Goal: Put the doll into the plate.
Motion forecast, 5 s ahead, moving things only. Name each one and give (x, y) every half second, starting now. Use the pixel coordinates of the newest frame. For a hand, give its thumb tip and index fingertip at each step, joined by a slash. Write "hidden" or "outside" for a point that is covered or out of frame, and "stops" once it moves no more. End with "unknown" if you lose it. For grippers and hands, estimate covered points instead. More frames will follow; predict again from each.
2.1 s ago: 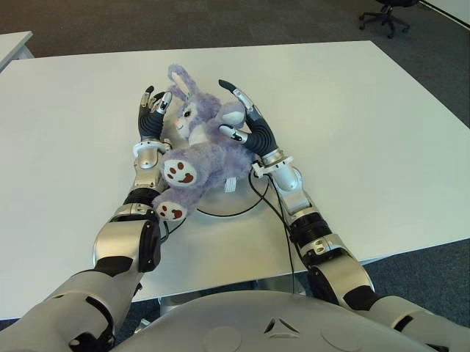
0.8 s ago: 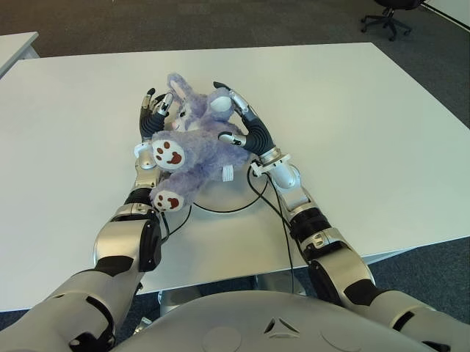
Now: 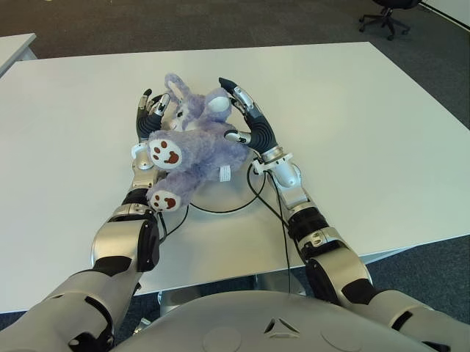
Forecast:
right robot hand: (225, 134)/(220, 79) (227, 133)/(220, 78) (228, 130)/(228, 70) (230, 128)/(231, 67) (234, 125)/(233, 64) (237, 122)/(234, 62) (240, 120)/(235, 61) (238, 120)/(238, 60) (242, 117)/(244, 57) (247, 114)/(252, 55) (252, 105)/(258, 46)

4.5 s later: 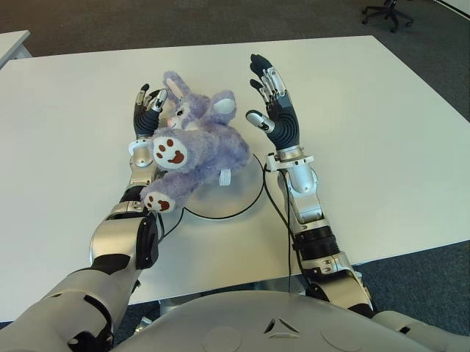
right robot hand: (247, 114)/(252, 55) (252, 105)/(258, 46) (255, 98)/(263, 42) (259, 92)/(267, 37) (273, 84)/(280, 40) (268, 79)/(283, 42) (266, 78)/(284, 46) (264, 78)/(284, 50) (260, 80)/(278, 60) (259, 85)/(276, 72) (256, 90)/(272, 81)

